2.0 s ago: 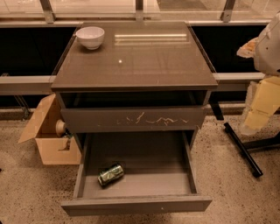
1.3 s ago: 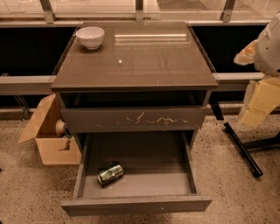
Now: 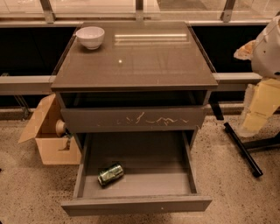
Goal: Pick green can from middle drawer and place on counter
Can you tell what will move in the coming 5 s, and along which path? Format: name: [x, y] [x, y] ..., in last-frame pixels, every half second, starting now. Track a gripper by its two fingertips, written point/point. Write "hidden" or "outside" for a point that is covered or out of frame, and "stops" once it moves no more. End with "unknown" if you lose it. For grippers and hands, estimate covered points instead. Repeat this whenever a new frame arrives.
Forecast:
robot gripper with yellow fingers: [234, 56]/[245, 135] [207, 76]/[226, 148] [184, 98]/[204, 163] [168, 115]/[187, 176] [163, 125]/[182, 183] [155, 135]/[173, 189] [142, 146]/[160, 193] [135, 147]/[149, 192] [131, 147]/[144, 191] [127, 146]/[140, 189] [122, 146]/[133, 187]

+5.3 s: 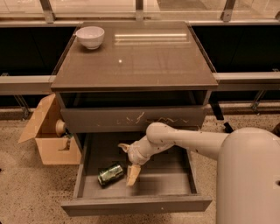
green can: [111, 174] [111, 174] [111, 174] [110, 174] [111, 173] [115, 171] [124, 169] [130, 168] [133, 162] [149, 148] [161, 132]
robot gripper with yellow fingers: [118, 145]/[129, 186] [113, 148]/[122, 189] [108, 153]/[116, 191] [105, 161]/[111, 189] [107, 164]/[110, 184] [112, 163]/[114, 180] [122, 160]/[125, 178] [128, 159]/[132, 177] [131, 153]/[135, 171] [146, 138]/[150, 158] [157, 122]/[161, 143]

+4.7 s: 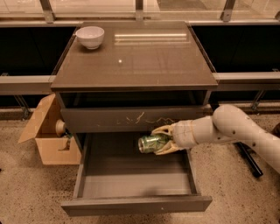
green can: [154, 143] [160, 131] [159, 129] [163, 95] [163, 63] [162, 53] [160, 45] [159, 47] [161, 52] stops
robot gripper with yellow fingers: [151, 133]/[155, 154] [156, 121]/[161, 142] [155, 118]/[159, 140] [159, 85]/[164, 107] [159, 53]/[164, 76] [160, 41]/[161, 65] [158, 33]/[157, 57] [158, 37]/[156, 57] [161, 41]/[157, 60] [163, 42]/[159, 60] [171, 35]/[161, 64]

